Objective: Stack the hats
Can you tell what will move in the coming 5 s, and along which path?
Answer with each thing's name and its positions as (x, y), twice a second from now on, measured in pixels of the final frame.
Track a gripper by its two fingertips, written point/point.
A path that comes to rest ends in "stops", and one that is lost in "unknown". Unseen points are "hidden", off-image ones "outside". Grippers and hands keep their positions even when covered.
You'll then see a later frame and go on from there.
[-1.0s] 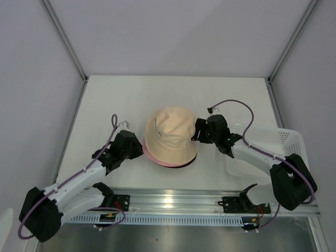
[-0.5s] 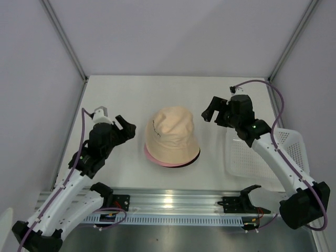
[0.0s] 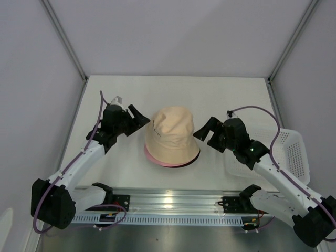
robot's left gripper: (139, 126)/(149, 120) (146, 125)/(154, 119) (153, 124)/(154, 123) (146, 133)/(147, 133) (135, 137)/(143, 132) (139, 130)/(147, 125) (143, 131)/(150, 127) (140, 128)/(147, 124) (143, 131)/(149, 127) (147, 134)/(147, 133) (151, 141)/(151, 141)
robot's right gripper: (195, 134)/(208, 142) (192, 136)/(203, 147) (190, 135)/(201, 146) (192, 132)/(205, 141) (191, 129)/(195, 131) (183, 120)/(184, 121) (173, 115)/(174, 115) (176, 103)/(185, 105) (202, 101)/(213, 106) (198, 128)/(209, 134) (192, 134)/(202, 141)

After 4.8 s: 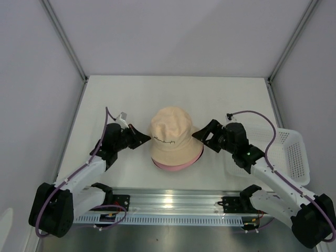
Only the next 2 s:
robot's left gripper: (150, 138)/(150, 138) (155, 146)/(155, 146) (154, 147)/(155, 147) (123, 126)/(139, 121) (105, 129)/(123, 127)
robot's right gripper: (193, 135)/(203, 142) (191, 132)/(200, 138) (192, 132)/(201, 139) (218, 116)/(235, 123) (240, 121)/(260, 128)

